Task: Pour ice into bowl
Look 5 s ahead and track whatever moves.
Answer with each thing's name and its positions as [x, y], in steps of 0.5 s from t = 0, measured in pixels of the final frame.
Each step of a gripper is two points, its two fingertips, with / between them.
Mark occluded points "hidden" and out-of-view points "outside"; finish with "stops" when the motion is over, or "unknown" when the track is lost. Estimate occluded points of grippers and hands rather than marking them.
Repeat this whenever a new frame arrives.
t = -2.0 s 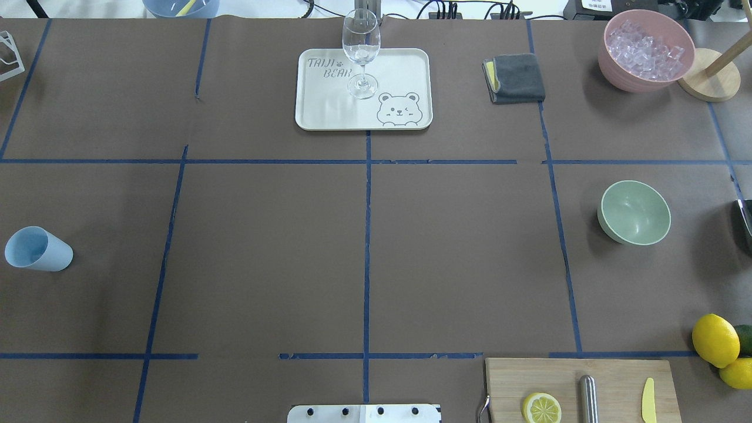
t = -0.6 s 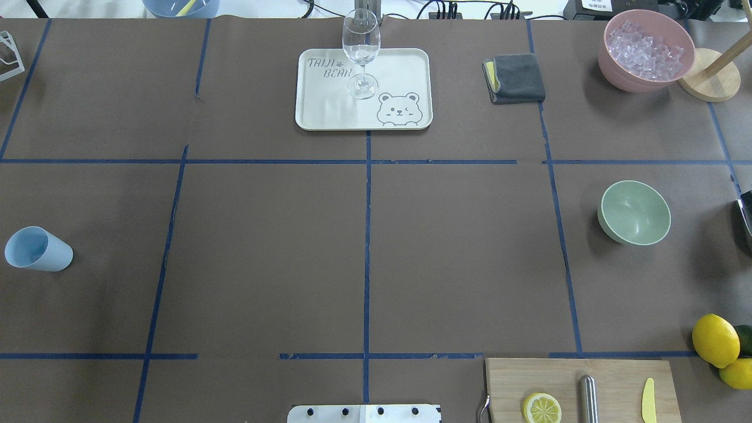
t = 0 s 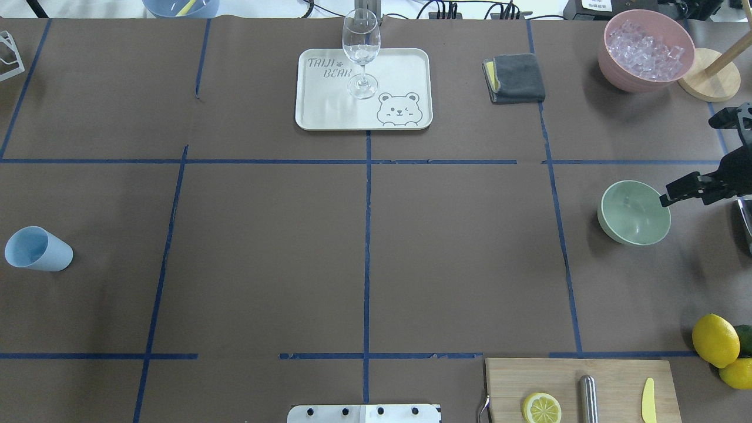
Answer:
green bowl: [635, 213] [635, 213] [631, 212] [626, 211] [566, 193] [446, 210] [324, 227] [309, 230] [298, 232] stops
robot's right gripper: [661, 203]/[700, 201] [641, 213]/[680, 213] [643, 218]/[665, 217] [649, 215]/[651, 215] [590, 200]/[593, 201] [452, 220]/[454, 221] [354, 244]/[357, 245] [331, 249]/[333, 250] [325, 248]/[327, 249] [320, 245]/[331, 250] [332, 217]/[371, 236]

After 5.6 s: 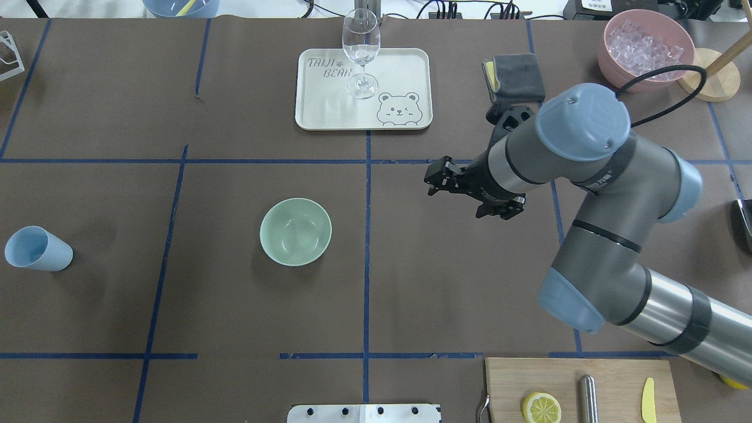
robot's left gripper: outside outside/[6, 202] outside outside/[6, 223] outside/[34, 241] outside/[43, 254] [6, 276]/[55, 273] [7, 270]/[55, 267] [19, 268]/[66, 267] [19, 263]/[66, 260] [22, 254]/[68, 250]
robot's right gripper: [431, 192]/[474, 212] [465, 193]/[508, 213] [469, 192]/[513, 212] [470, 194]/[514, 213] [469, 193]/[512, 213] [468, 193]/[512, 213] [470, 193]/[513, 213] [485, 197]/[529, 216] [489, 198]/[533, 216] [493, 193]/[537, 211] [493, 194]/[537, 211]

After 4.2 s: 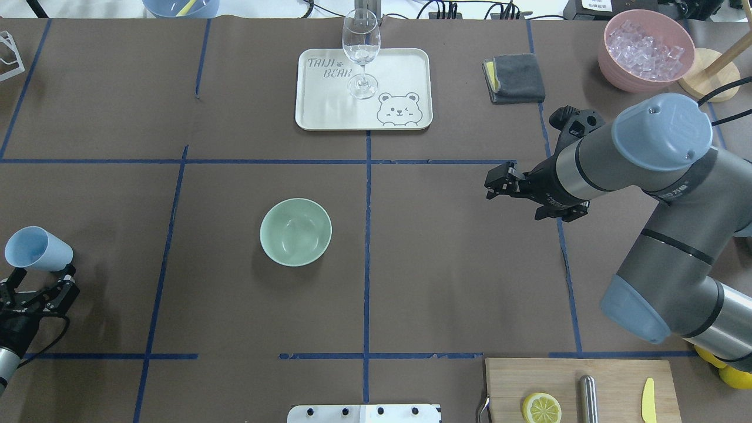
light blue cup: [39, 249] [37, 249] [36, 248] [30, 243] [38, 228] [104, 211] [190, 197] [233, 195] [238, 199] [243, 202] [247, 204]
small heap of clear ice cubes: hidden hidden hidden hidden hidden hidden [194, 208] [229, 199] hidden hidden hidden
robot's left gripper: [23, 268]/[70, 267] [15, 259]/[62, 255] [22, 251]/[67, 246] [16, 242]/[59, 237] [28, 225]/[62, 223] [95, 202]/[128, 207] [190, 184]/[224, 196] [224, 177]/[256, 197] [239, 181]/[257, 204] [249, 183]/[251, 206] [254, 183]/[245, 204]

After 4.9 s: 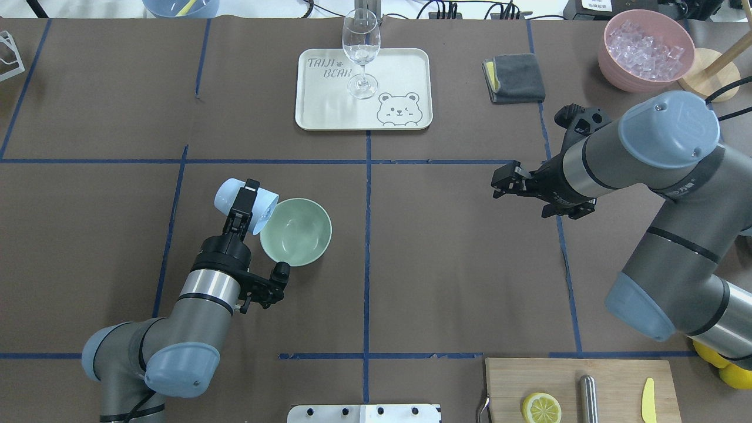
light blue cup: [247, 204] [248, 202] [250, 200] [245, 199] [199, 205] [134, 212] [61, 224] [34, 223] [41, 224] [47, 226] [49, 228]
robot's left gripper: [254, 183]/[246, 205] [257, 185]/[245, 206] [263, 184]/[251, 205] [250, 176]/[250, 202] [192, 188]/[216, 212] [127, 207]/[163, 216] [59, 221]/[91, 221] [32, 218]/[63, 218] [40, 220]/[72, 220] [42, 222]/[75, 223] [44, 223]/[76, 224]

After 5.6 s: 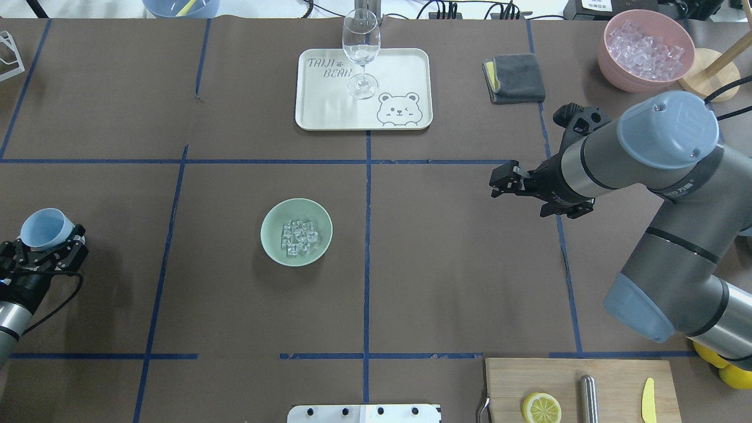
robot's left gripper: [40, 227]/[81, 228] [45, 238]/[88, 240] [31, 252]/[73, 256] [36, 268]/[77, 275] [22, 289]/[62, 303] outside/[15, 293] outside outside outside stops
robot's right gripper: [495, 193]/[540, 211] [495, 193]/[540, 211] [495, 192]/[539, 210] [496, 191]/[541, 209] [491, 193]/[536, 211] [463, 204]/[509, 221] [411, 225]/[456, 242] [350, 224]/[392, 244] [309, 222]/[349, 242] [308, 235]/[344, 252] [326, 240]/[331, 242]

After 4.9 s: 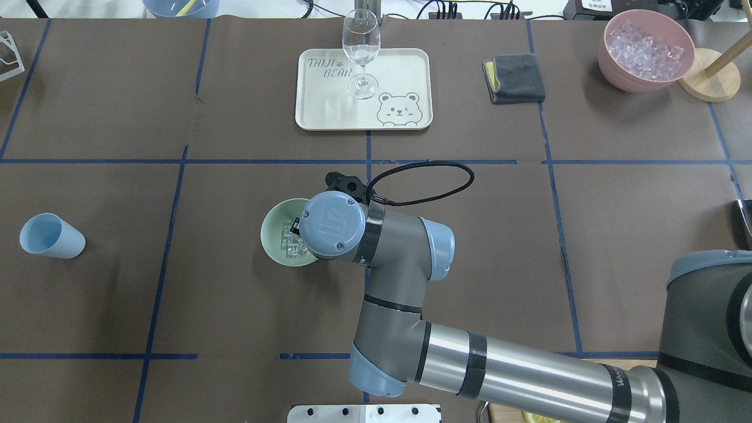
green bowl: [296, 231] [340, 213] [443, 205] [512, 214] [591, 227] [622, 235] [626, 238] stops
small heap of clear ice cubes: [300, 236] [338, 219] [435, 212] [502, 221] [577, 235] [607, 241] stops
robot's right gripper: [321, 241]/[333, 246] [369, 227]/[371, 228] [474, 218]/[476, 219] [553, 226]/[556, 227] [626, 231]/[628, 231] [649, 239]/[651, 239] [648, 241]/[651, 241] [657, 225]/[689, 232] [730, 202]/outside outside outside

